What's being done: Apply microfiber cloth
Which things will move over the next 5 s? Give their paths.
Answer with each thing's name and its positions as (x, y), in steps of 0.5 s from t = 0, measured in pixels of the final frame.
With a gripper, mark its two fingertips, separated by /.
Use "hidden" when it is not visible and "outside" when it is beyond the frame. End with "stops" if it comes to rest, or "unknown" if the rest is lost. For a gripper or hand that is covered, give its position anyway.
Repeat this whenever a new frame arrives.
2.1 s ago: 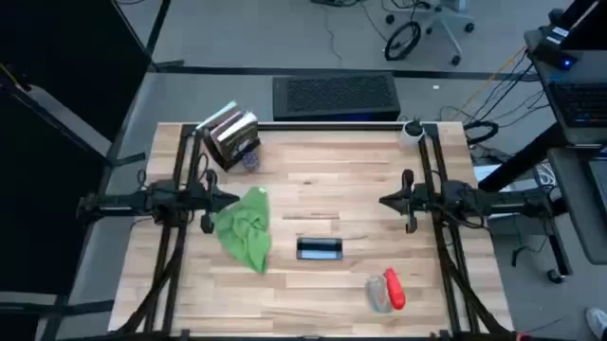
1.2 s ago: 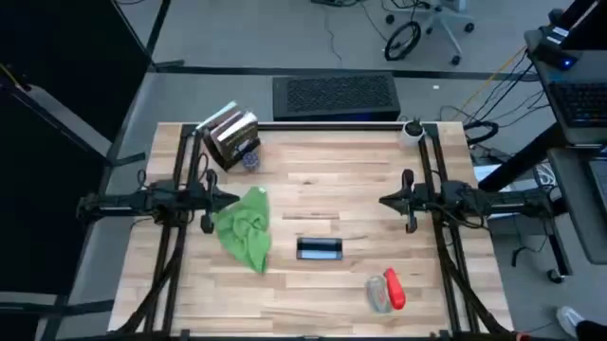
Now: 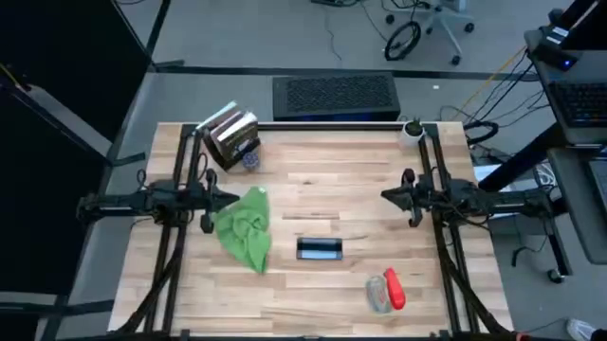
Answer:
smartphone: (320, 248) (320, 248) (320, 248) (320, 248) (320, 248) (320, 248) (319, 248) (320, 248) (320, 244) (320, 238) (320, 235)
left gripper: (240, 199)/(240, 197) (239, 196)/(239, 194) (250, 203)/(250, 201) (261, 209)/(261, 208) (265, 213)/(265, 211) (265, 216)/(265, 214) (265, 216)/(265, 214) (265, 216)/(265, 214) (269, 219)/(269, 217) (275, 224)/(275, 222) (288, 239)/(289, 237)
right gripper: (380, 193)/(380, 195) (377, 178)/(377, 180) (355, 201)/(358, 208) (332, 225)/(339, 237) (318, 237)/(326, 259) (319, 237)/(323, 262) (319, 238)/(322, 261) (320, 238)/(322, 259) (322, 234)/(324, 255) (324, 228)/(326, 249) (327, 225)/(328, 246)

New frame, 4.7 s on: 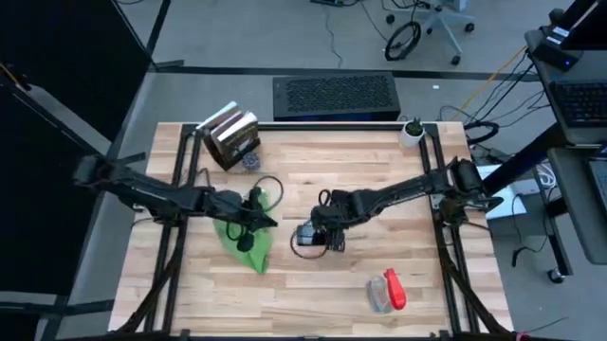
smartphone: (320, 235) (320, 235) (320, 235) (319, 236) (319, 237) (318, 237) (318, 235) (316, 216) (312, 179) (313, 158) (308, 164)
left gripper: (278, 225)/(278, 224) (295, 248)/(296, 246) (310, 258)/(311, 256) (316, 253)/(317, 250) (317, 251)/(318, 248) (317, 251)/(318, 248) (313, 249)/(314, 246) (305, 229)/(305, 226) (299, 190)/(297, 183) (304, 170)/(299, 153) (307, 167)/(302, 152)
right gripper: (325, 225)/(327, 246) (328, 225)/(329, 246) (329, 224)/(330, 245) (329, 226)/(329, 247) (329, 230)/(326, 250) (329, 232)/(325, 250) (329, 230)/(326, 246) (328, 212)/(324, 226) (325, 175)/(319, 188) (321, 157)/(315, 164) (316, 164)/(309, 171)

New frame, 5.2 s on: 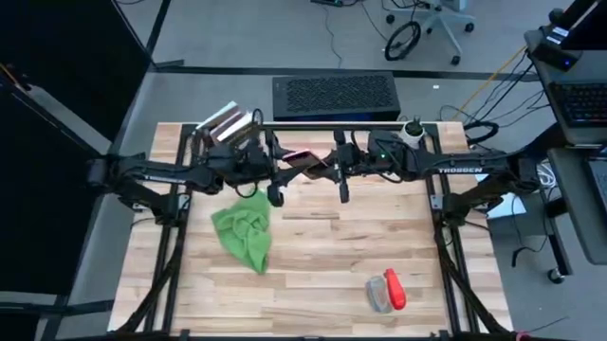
smartphone: (306, 164) (309, 163) (308, 164) (307, 174) (306, 180) stops
clear spray bottle with red nozzle: (384, 292) (384, 292) (384, 292) (384, 292) (384, 292) (381, 292) (375, 289) (368, 280) (361, 276) (355, 276) (355, 276)
left gripper: (308, 166)/(303, 153) (312, 161)/(307, 156) (312, 162)/(307, 157) (313, 172)/(309, 167) (314, 178)/(310, 174) stops
right gripper: (315, 165)/(307, 171) (321, 159)/(314, 173) (369, 173)/(369, 193) (390, 214)/(390, 232) (403, 254)/(403, 275) (397, 285)/(396, 310) (387, 289)/(383, 312) (382, 280)/(375, 302) (372, 280)/(363, 303) (369, 280)/(363, 301) (379, 257)/(374, 281)

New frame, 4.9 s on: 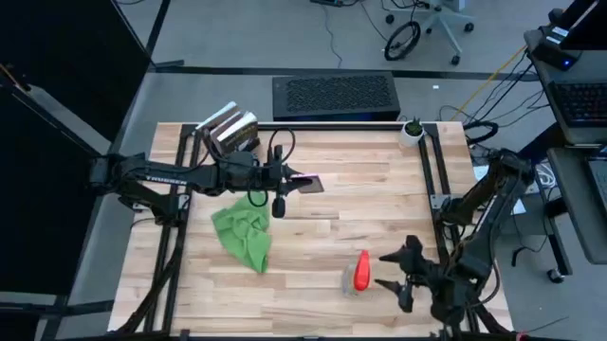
smartphone: (305, 183) (306, 183) (306, 184) (306, 184) (306, 185) (306, 185) (314, 186) (323, 189) (342, 197) (361, 206) (367, 207)
left gripper: (313, 181)/(309, 176) (313, 181)/(309, 176) (313, 181)/(309, 176) (313, 181)/(309, 176) (314, 182)/(310, 177) (314, 182)/(310, 177) (321, 183)/(318, 179) (331, 187)/(327, 182) (350, 196)/(347, 191) (370, 206)/(366, 201) (375, 207)/(371, 202)
right gripper: (378, 259)/(374, 280) (379, 252)/(375, 283) (381, 254)/(375, 285) (376, 260)/(368, 290) (379, 251)/(371, 280) (375, 265)/(374, 299) (365, 257)/(363, 290) (357, 250)/(355, 282) (357, 251)/(355, 283) stops

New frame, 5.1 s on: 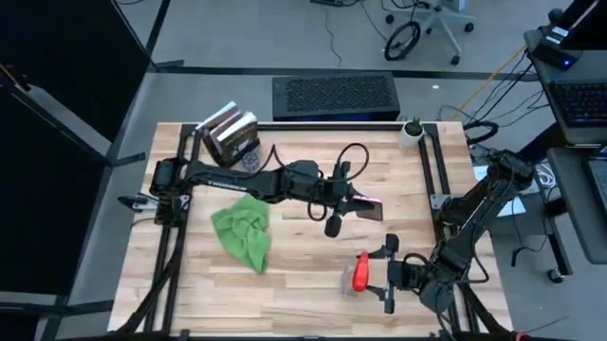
smartphone: (367, 207) (367, 207) (364, 210) (362, 204) (355, 194) (343, 182) (342, 182) (333, 187) (322, 200) (318, 211) (313, 221)
left gripper: (376, 207)/(372, 202) (376, 207)/(372, 202) (373, 209)/(369, 204) (371, 203)/(367, 199) (364, 192)/(360, 189) (353, 179)/(349, 176) (352, 180)/(348, 177) (342, 185)/(339, 182) (331, 196)/(327, 194) (324, 205)/(320, 205) (316, 214)/(313, 215)
right gripper: (356, 257)/(355, 282) (357, 259)/(356, 282) (357, 259)/(356, 282) (357, 259)/(356, 283) (360, 255)/(358, 281) (363, 248)/(361, 278) (371, 251)/(368, 279) (382, 233)/(382, 259) (384, 200)/(378, 225) (382, 186)/(372, 210) (379, 173)/(366, 194)

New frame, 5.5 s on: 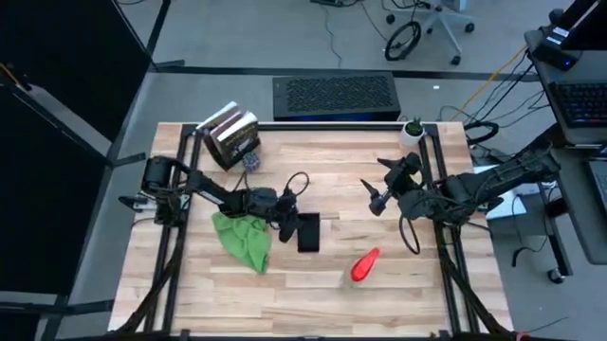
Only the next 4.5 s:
smartphone: (308, 232) (306, 240) (304, 245) (303, 243) (301, 244) (299, 249) (298, 254) stops
left gripper: (309, 224)/(305, 225) (309, 232)/(305, 233) (309, 236)/(305, 237) (309, 234)/(305, 236) (306, 234)/(303, 234) (303, 239)/(300, 230) (297, 240)/(296, 228) (286, 236)/(287, 224) (281, 235)/(284, 226) (277, 234)/(281, 228)
right gripper: (377, 159)/(360, 179) (374, 163)/(359, 183) (372, 165)/(358, 186) (372, 165)/(358, 186) (373, 165)/(359, 186) (373, 166)/(359, 187) (364, 172)/(353, 196) (345, 191)/(340, 219) (332, 220)/(331, 247) (319, 248)/(322, 276)

